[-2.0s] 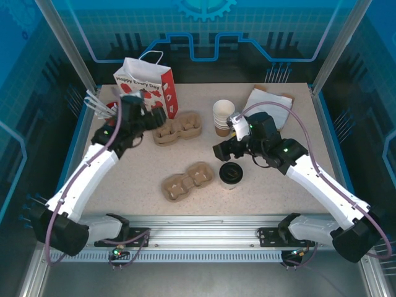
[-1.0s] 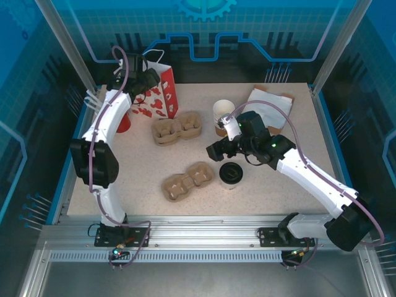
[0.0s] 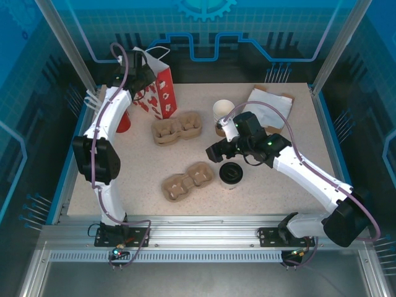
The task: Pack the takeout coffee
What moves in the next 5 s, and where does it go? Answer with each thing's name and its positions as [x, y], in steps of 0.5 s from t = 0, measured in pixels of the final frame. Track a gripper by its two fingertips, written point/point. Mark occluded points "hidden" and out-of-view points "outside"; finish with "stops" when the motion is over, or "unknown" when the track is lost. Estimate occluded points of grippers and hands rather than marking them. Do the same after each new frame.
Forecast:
red and white paper bag: [149, 84] [148, 68] [156, 61] [168, 84] [165, 132] [169, 145] [171, 144] [172, 145] [172, 146] [176, 141] [179, 136]
robot's left gripper: [147, 77]/[147, 76] [141, 57]/[141, 57] [142, 47]/[142, 47] [151, 82]/[152, 82] [147, 127]/[147, 128] [149, 136]/[149, 137] [152, 136]/[152, 136] [152, 134]/[152, 134] [152, 134]/[153, 135] [155, 120]/[156, 121] [161, 115]/[161, 116]
robot's right gripper: [209, 150]/[225, 140] [211, 150]/[228, 139] [218, 142]/[237, 131] [226, 141]/[246, 131] [224, 151]/[241, 141] [221, 152]/[238, 141] stops

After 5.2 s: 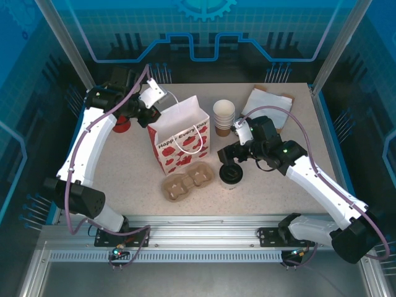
robot's left gripper: [159, 115]/[159, 115] [158, 116]/[162, 120] [146, 100]/[159, 107] [173, 173]/[178, 185] [184, 184]/[187, 195] [187, 181]/[191, 190] [187, 178]/[191, 186] stops

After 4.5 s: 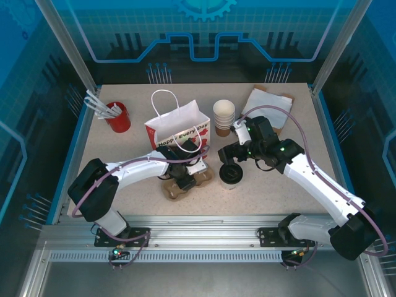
brown pulp cup carrier: [188, 181] [187, 182] [186, 182] [183, 184] [186, 171] [188, 126] [176, 95] [178, 97] [178, 100] [178, 103] [178, 106]
robot's left gripper: [185, 177]/[190, 185] [185, 178]/[190, 186] [186, 179]/[189, 184] [181, 186]/[183, 191] [186, 171]/[187, 177] [181, 120]/[185, 126] [170, 96]/[174, 100] [172, 97]/[176, 101] [176, 99]/[180, 103] [175, 104]/[178, 107] [175, 104]/[179, 108]
robot's right gripper: [221, 152]/[240, 143] [221, 153]/[239, 144] [221, 153]/[239, 144] [222, 149]/[241, 140] [222, 140]/[241, 131] [236, 125]/[255, 122] [200, 112]/[211, 109] [197, 113]/[202, 112] [201, 111]/[202, 111] stops

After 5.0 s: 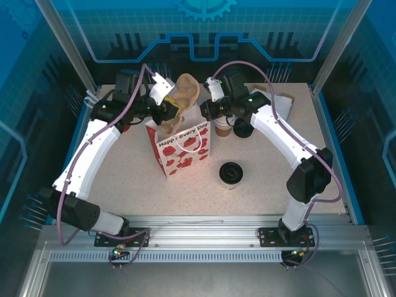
brown pulp cup carrier: [178, 106] [176, 112] [173, 119] [174, 120] [174, 122] [174, 123] [174, 125] [174, 126] [175, 127] stops
robot's left gripper: [175, 104]/[179, 108] [173, 110]/[176, 114] [170, 118]/[174, 122] [172, 123]/[175, 127] [172, 126]/[175, 130] [173, 127]/[176, 131] [172, 127]/[175, 131] [172, 129]/[175, 133] [174, 131]/[177, 135] [175, 135]/[177, 138] [177, 133]/[180, 137]
robot's right gripper: [201, 111]/[202, 110] [201, 111]/[202, 110] [202, 110]/[202, 110] [202, 110]/[202, 109] [201, 109]/[202, 109] [201, 109]/[202, 109] [201, 109]/[202, 109] [200, 109]/[203, 109] [205, 103]/[214, 101] [210, 114]/[221, 111] [211, 120]/[223, 117]

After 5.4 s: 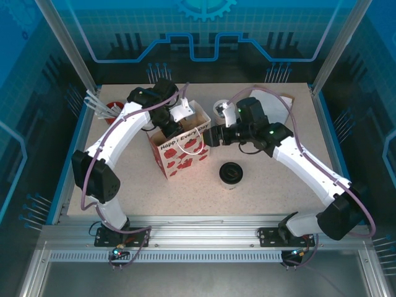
brown pulp cup carrier: [178, 127] [178, 128] [178, 131] [179, 139] hidden hidden hidden hidden hidden hidden hidden
robot's left gripper: [177, 131]/[180, 136] [177, 131]/[180, 135] [178, 136]/[180, 140] [178, 142]/[181, 146] [179, 147]/[183, 151] [180, 152]/[185, 158] [179, 148]/[187, 157] [177, 141]/[186, 152] [178, 125]/[189, 136] [176, 102]/[188, 113] [199, 149]/[210, 160]
robot's right gripper: [202, 137]/[213, 134] [201, 146]/[202, 146] [202, 146]/[203, 146] [202, 146]/[203, 146] [201, 145]/[204, 144] [202, 144]/[206, 143] [206, 142]/[210, 140] [206, 141]/[211, 140] [209, 142]/[214, 140] [217, 139]/[229, 133] [235, 166]/[250, 166]

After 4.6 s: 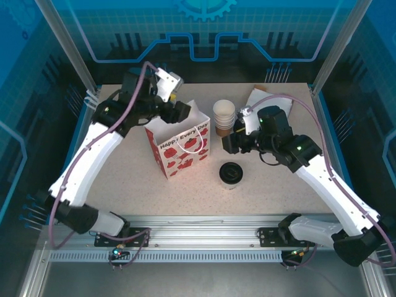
coffee cup with black lid: [231, 175] [225, 178] [220, 180] [214, 183] hidden hidden [212, 184] stops
robot's left gripper: [176, 98]/[190, 108] [199, 151]/[210, 162] [197, 152]/[209, 162] [190, 168]/[201, 180] [204, 179]/[212, 197] [209, 171]/[218, 190] stops
robot's right gripper: [223, 139]/[237, 134] [232, 168]/[246, 168] [229, 171]/[238, 172] [214, 180]/[224, 180] [230, 154]/[242, 155] [244, 154]/[256, 157] stops

